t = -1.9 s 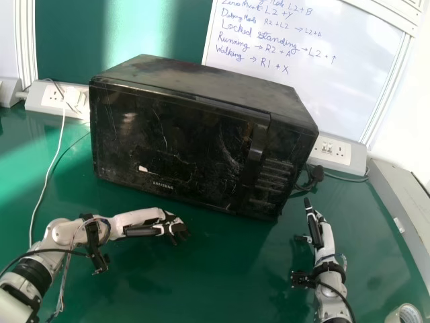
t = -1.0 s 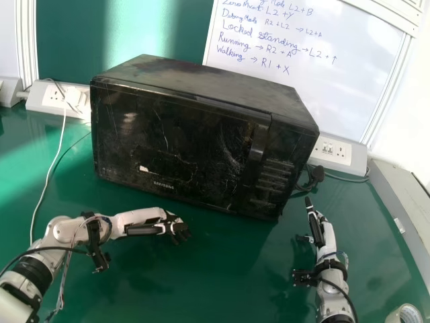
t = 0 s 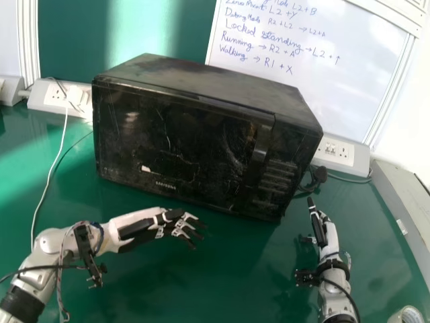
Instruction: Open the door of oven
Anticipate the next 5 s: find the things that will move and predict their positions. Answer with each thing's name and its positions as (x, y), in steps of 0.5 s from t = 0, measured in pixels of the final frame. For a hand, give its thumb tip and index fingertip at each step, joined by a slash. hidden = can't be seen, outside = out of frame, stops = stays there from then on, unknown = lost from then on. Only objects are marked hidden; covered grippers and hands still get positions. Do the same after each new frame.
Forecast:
left robot hand: (184, 212)/(207, 227) (165, 187)/(213, 207) (143, 165)/(212, 188) (128, 136)/(215, 161) (135, 122)/(219, 146) (154, 121)/(220, 145) (172, 121)/(222, 144) (187, 127)/(227, 147) (199, 133)/(230, 153) (204, 134)/(230, 153) (214, 139)/(234, 159)
right robot hand: (310, 197)/(318, 209) (309, 197)/(317, 209) (308, 197)/(316, 209) (309, 197)/(317, 209) (312, 198)/(319, 210) (314, 199)/(321, 210) stops

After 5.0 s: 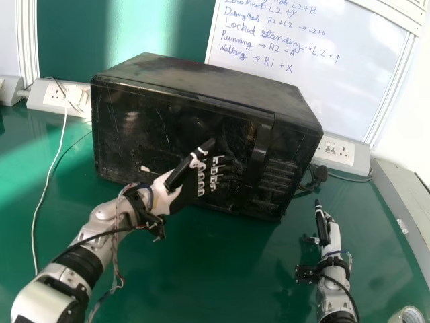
left robot hand: (214, 139)/(234, 159) (228, 143)/(244, 164) (235, 139)/(250, 162) (243, 138)/(253, 162) (249, 141)/(257, 164) (253, 146)/(260, 168) (259, 149)/(262, 172) (265, 151)/(263, 179) (268, 154)/(265, 186) (269, 155)/(266, 189) (268, 155)/(266, 190)

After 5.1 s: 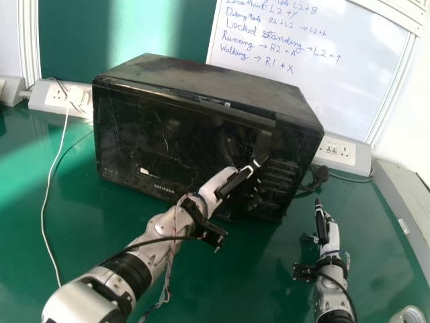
black microwave oven door: (177, 149) (177, 150) (176, 150) (174, 153) (171, 157) (169, 160) (168, 164) (165, 169) (162, 176) (156, 179) (148, 180)
left robot hand: (267, 155)/(265, 190) (268, 157)/(270, 185) (263, 157)/(270, 187) (254, 158)/(267, 191) (244, 161)/(262, 199) (234, 162)/(257, 205) (223, 168)/(248, 215) (206, 180)/(235, 228) (179, 200)/(212, 250) (151, 199)/(185, 259) (122, 182)/(155, 258)

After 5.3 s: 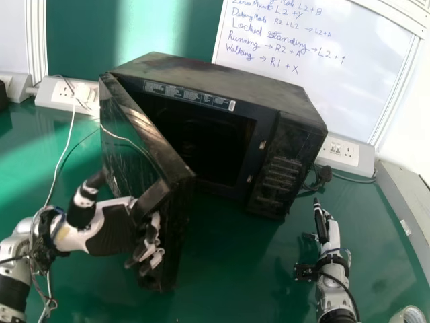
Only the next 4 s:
black microwave oven door: (143, 181) (135, 181) (124, 181) (111, 182) (101, 183) (91, 185) (69, 174) (53, 160) (46, 153)
left robot hand: (105, 172)/(136, 257) (82, 174)/(126, 255) (56, 177)/(110, 254) (30, 178)/(84, 254) (18, 181)/(74, 254) (7, 185)/(62, 251) outside outside outside

